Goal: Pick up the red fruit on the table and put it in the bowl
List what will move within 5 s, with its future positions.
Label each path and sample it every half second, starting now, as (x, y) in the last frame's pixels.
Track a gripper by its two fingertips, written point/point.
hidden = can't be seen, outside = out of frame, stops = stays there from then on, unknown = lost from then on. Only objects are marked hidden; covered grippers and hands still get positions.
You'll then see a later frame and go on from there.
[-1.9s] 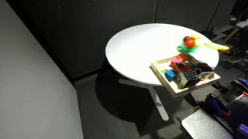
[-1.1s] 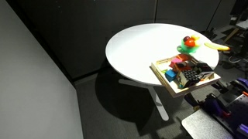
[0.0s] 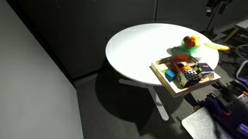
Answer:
gripper: (220, 14)/(209, 17) (208, 12)/(195, 15) (202, 15)/(189, 17) (201, 20)/(189, 22) (199, 25)/(188, 27) (198, 27)/(187, 29) (198, 27)/(187, 29) (197, 29)/(186, 32) (197, 32)/(187, 34) (195, 34)/(185, 36) (193, 35)/(182, 37)

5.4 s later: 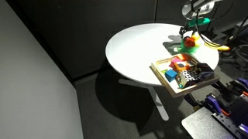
small red strawberry: hidden hidden (187, 37) (188, 34) (191, 30) (196, 29) (200, 29) (201, 33) (198, 36) stops
gripper: (192, 36)/(182, 38) (191, 39)/(183, 40) (189, 38)/(184, 39) (190, 32)/(185, 33) (194, 28)/(189, 30) (199, 27)/(193, 28) (203, 28)/(198, 29) (205, 32)/(200, 34) (201, 36)/(196, 38) stops

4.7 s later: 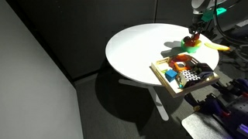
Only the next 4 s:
gripper: (198, 36)/(193, 38) (199, 36)/(194, 39) (201, 36)/(193, 39) (203, 33)/(193, 37) (207, 30)/(197, 34) (214, 27)/(203, 31) (224, 24)/(212, 29) (231, 19)/(219, 24) (233, 14)/(221, 19)

